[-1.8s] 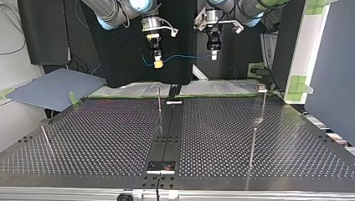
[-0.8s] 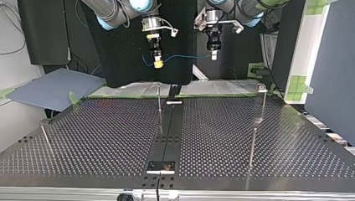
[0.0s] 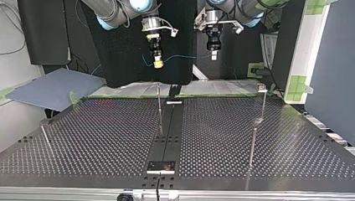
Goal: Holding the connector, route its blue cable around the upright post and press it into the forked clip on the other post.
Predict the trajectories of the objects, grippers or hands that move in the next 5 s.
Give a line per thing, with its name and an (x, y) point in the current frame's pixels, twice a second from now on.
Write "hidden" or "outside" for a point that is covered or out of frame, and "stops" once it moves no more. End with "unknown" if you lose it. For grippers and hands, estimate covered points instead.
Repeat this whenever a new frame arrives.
blue cable: (200, 58) (200, 58) (206, 53) (206, 54) (204, 68) (207, 86) (216, 94) (224, 102) (229, 112) (231, 124) (234, 132)
robot's left gripper: (214, 58) (214, 58) (218, 54) (219, 55) (216, 67) (218, 84) (235, 100) (261, 110) (278, 123) (283, 139) (288, 155)
robot's right gripper: (158, 64) (158, 64) (168, 52) (167, 53) (160, 70) (161, 84) (169, 92) (173, 103) (178, 113) (180, 122) (179, 132)

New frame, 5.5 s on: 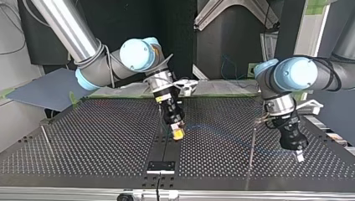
blue cable: (236, 140) (232, 140) (230, 139) (229, 136) (228, 134) (225, 132) (221, 129) (215, 125) (209, 124) (207, 119) (207, 114)
robot's left gripper: (301, 159) (286, 156) (276, 150) (273, 148) (271, 148) stops
robot's right gripper: (179, 131) (174, 133) (172, 128) (173, 121) (173, 115) (170, 108) (160, 103) (143, 97) (127, 93) (116, 80) (118, 72)

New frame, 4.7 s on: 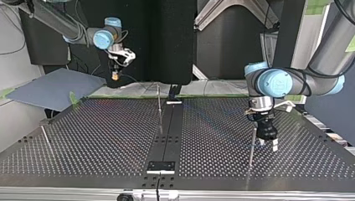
blue cable: (206, 117) (207, 112) (207, 107) (208, 104) (209, 102) (209, 101) (210, 99) (209, 96) stops
robot's right gripper: (117, 75) (119, 70) (125, 65) (129, 64) (134, 55) (134, 52) (133, 55) (128, 59) (122, 66) stops

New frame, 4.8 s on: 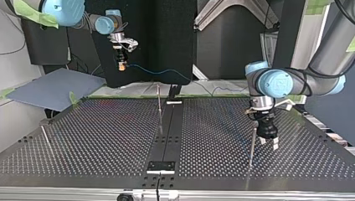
robot's left gripper: (270, 145) (269, 137) (283, 128) (302, 147) (313, 164) (265, 152) (250, 132) (250, 121) (251, 108) (260, 101) (261, 101)

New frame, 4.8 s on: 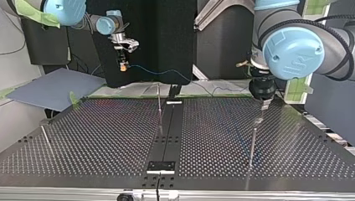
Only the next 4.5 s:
robot's left gripper: (261, 101) (260, 102) (267, 109) (268, 116) (249, 109) (223, 107) (226, 107) (227, 109) (224, 105) (232, 111)

